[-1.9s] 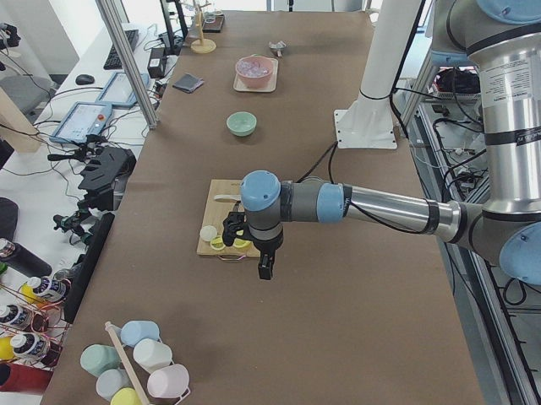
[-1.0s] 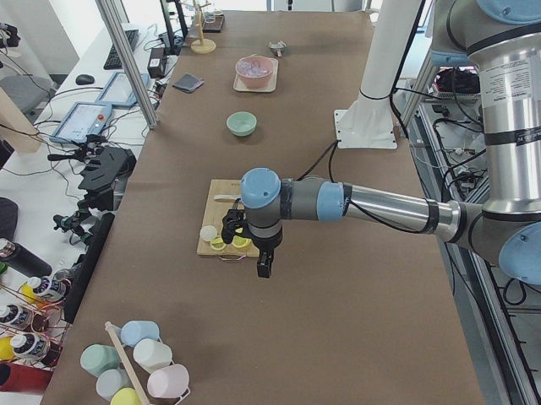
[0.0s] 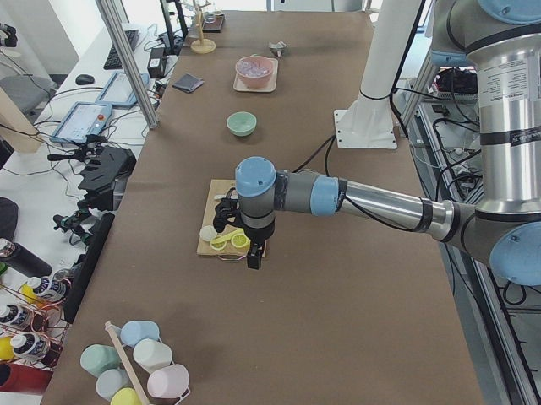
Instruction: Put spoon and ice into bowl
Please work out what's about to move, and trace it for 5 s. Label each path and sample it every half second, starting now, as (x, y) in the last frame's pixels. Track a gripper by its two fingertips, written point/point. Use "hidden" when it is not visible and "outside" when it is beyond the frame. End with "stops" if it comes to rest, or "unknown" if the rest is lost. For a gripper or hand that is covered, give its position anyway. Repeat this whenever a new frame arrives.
robot's left gripper: (256, 265)/(264, 237) (226, 255)/(241, 230) (215, 253)/(230, 227) (205, 234)/(222, 211) (203, 215)/(218, 193) (211, 206)/(221, 185) (218, 200)/(225, 182) (221, 200)/(228, 184) (223, 203)/(229, 190) (223, 204)/(228, 191) (226, 198)/(227, 194)
robot's right gripper: (284, 1)/outside outside outside outside (255, 14)/(249, 7) (251, 33)/(249, 25) (249, 42)/(250, 34) stops

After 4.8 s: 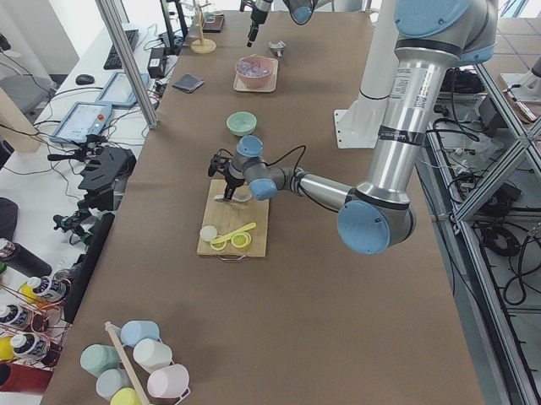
white spoon: (233, 198) (233, 196) (233, 184) (233, 161) (231, 134) (232, 125) (234, 126) (236, 127) (236, 127) hidden hidden
robot's left gripper: (225, 200)/(228, 191) (226, 198)/(227, 194) (226, 189)/(227, 186) (225, 156)/(226, 152) (228, 126)/(228, 123) (233, 124)/(233, 121) (240, 124)/(239, 118) (241, 122)/(240, 107) (230, 153)/(235, 133) (221, 187)/(231, 168) (221, 194)/(231, 174)
robot's right gripper: (249, 46)/(250, 38) (249, 46)/(250, 37) (250, 46)/(250, 38) (248, 50)/(248, 41) (247, 55)/(246, 46) (247, 58)/(246, 49) (248, 60)/(247, 50) (248, 61)/(248, 51) (250, 66)/(251, 56) (250, 71)/(254, 62) (250, 74)/(254, 66)

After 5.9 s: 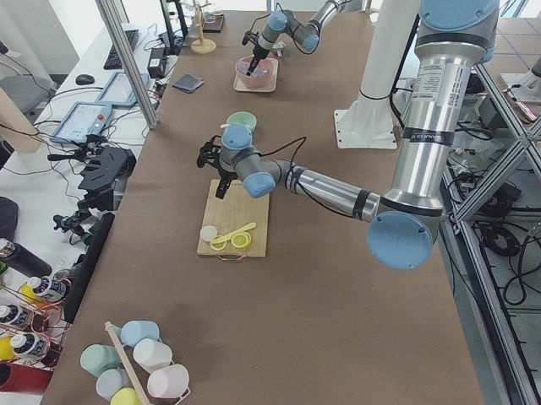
clear ice cube: (248, 74) (245, 73) (245, 80) (246, 88) (246, 97) (244, 112) (242, 124) (242, 126) stops
robot's left gripper: (221, 196)/(231, 176) (216, 197)/(226, 176) (198, 226)/(214, 205) (214, 276)/(224, 249) (217, 285)/(226, 256) (219, 286)/(227, 257) (219, 287)/(228, 258) (220, 288)/(228, 259) (222, 291)/(230, 262) (235, 300)/(241, 270) (247, 308)/(251, 277)
robot's right gripper: (248, 74)/(250, 72) (245, 73)/(246, 71) (243, 75)/(244, 72) (245, 83)/(246, 81) (246, 99)/(247, 96) (242, 117)/(243, 114) (242, 125)/(243, 121) (243, 126)/(243, 123) (240, 126)/(242, 118) (236, 114)/(238, 103) (238, 82)/(239, 73)

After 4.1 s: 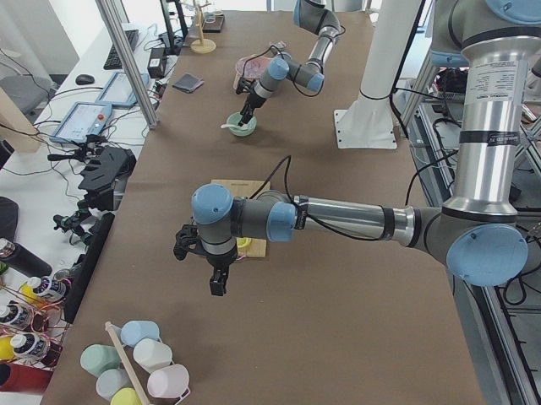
robot's left gripper: (223, 291)/(231, 262) (240, 304)/(245, 274) (248, 308)/(251, 278) (250, 310)/(253, 280) (250, 310)/(253, 280) (250, 310)/(253, 279) (250, 301)/(255, 271) (254, 303)/(258, 273) (256, 306)/(260, 276) stops
robot's right gripper: (239, 125)/(241, 115) (236, 110)/(239, 100) (238, 76)/(239, 66) (250, 42)/(247, 32) (264, 17)/(261, 7) (283, 12)/(281, 2) (289, 12)/(287, 3) stops

